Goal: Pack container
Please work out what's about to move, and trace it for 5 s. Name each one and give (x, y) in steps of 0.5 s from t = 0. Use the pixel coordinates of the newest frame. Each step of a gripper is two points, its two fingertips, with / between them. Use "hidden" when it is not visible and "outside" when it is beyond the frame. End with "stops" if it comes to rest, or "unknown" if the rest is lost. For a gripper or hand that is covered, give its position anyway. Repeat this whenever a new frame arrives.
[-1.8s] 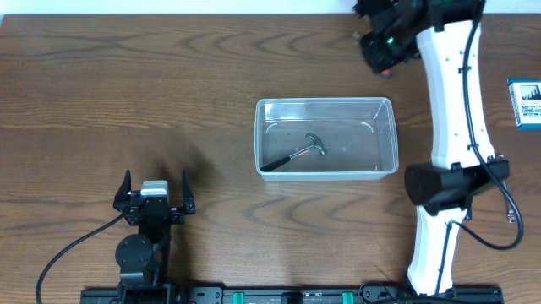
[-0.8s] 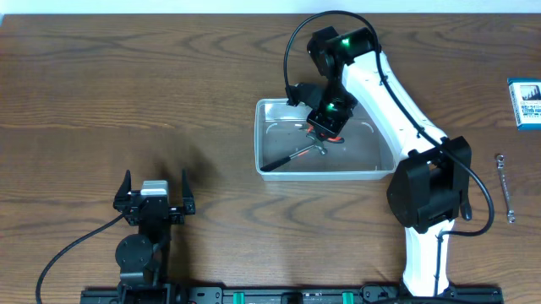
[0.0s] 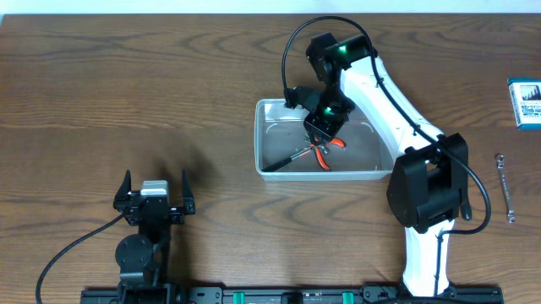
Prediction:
robot's right gripper: (314, 145)/(319, 137) (348, 111)/(384, 94) (447, 115)/(493, 120) (470, 148)/(525, 155) (459, 162)/(510, 165) (441, 187)/(484, 185) (443, 191)/(484, 192) (451, 188)/(491, 190) (448, 187)/(486, 189) (446, 193)/(484, 194) (446, 196)/(484, 195)

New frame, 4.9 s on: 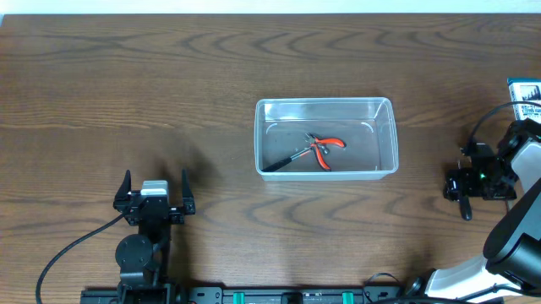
black and yellow screwdriver: (463, 193) (463, 193) (463, 193) (463, 193) (463, 193) (463, 193) (465, 191) (468, 179) (441, 124) (383, 107) (352, 118)
robot's right gripper: (447, 195)/(485, 195) (446, 196)/(484, 196) (448, 199)/(486, 198) (446, 199)/(484, 199) (447, 198)/(481, 197) (457, 197)/(472, 197) (461, 197)/(469, 197) (466, 191)/(470, 191) (447, 132)/(451, 131) (373, 105)/(376, 101) (351, 125)/(353, 121)

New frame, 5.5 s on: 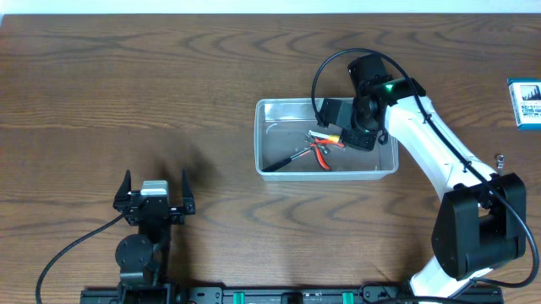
black and yellow screwdriver: (341, 140) (349, 142) (355, 143) stops
robot's right gripper: (348, 140)/(350, 130) (332, 128)/(354, 96) (429, 106)/(479, 86) (513, 151)/outside (516, 140)/outside (491, 161)/(532, 160) (504, 174)/outside (484, 196)/(521, 199) (494, 197)/(533, 198) stops

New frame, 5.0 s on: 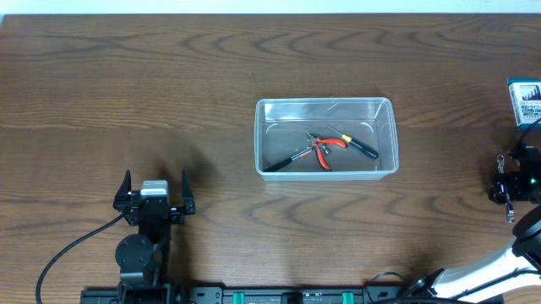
silver wrench: (506, 188) (506, 188) (506, 188) (506, 188) (505, 188) (503, 173) (481, 114) (405, 74) (354, 102) (336, 116) (342, 121)
robot's right gripper: (493, 197)/(532, 196) (488, 198)/(526, 197) (489, 198)/(525, 196) (500, 197)/(514, 196) (505, 197)/(510, 196) (505, 186)/(507, 186) (492, 115)/(494, 114) (393, 80)/(394, 78) (344, 111)/(344, 108) (339, 130)/(339, 125) (333, 141)/(340, 104)

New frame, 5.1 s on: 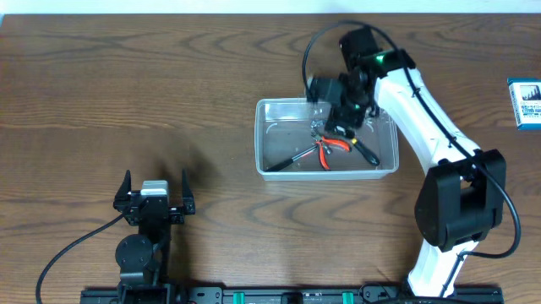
robot's right gripper: (331, 135)/(341, 98) (394, 106)/(434, 76) (443, 75)/(496, 67) (478, 103)/(514, 117) (485, 103)/(524, 113) (512, 93)/outside (538, 101)/outside (520, 113)/outside (525, 100)/outside (521, 96)/outside (512, 103)/outside

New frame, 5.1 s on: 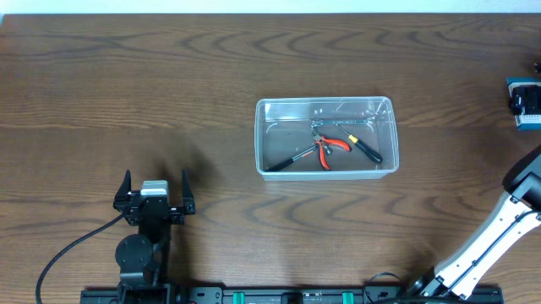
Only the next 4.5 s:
blue and white box: (527, 104) (527, 104) (527, 104) (528, 103) (529, 103) (528, 101) (521, 90) (484, 65) (406, 39) (347, 71)
robot's right gripper: (513, 103)/outside (515, 104)/outside (513, 104)/outside (515, 110)/outside (515, 108)/outside (520, 103)/outside (515, 100)/(539, 99) (496, 54)/(524, 47) (414, 37)/(439, 14) (341, 95)/(352, 66)

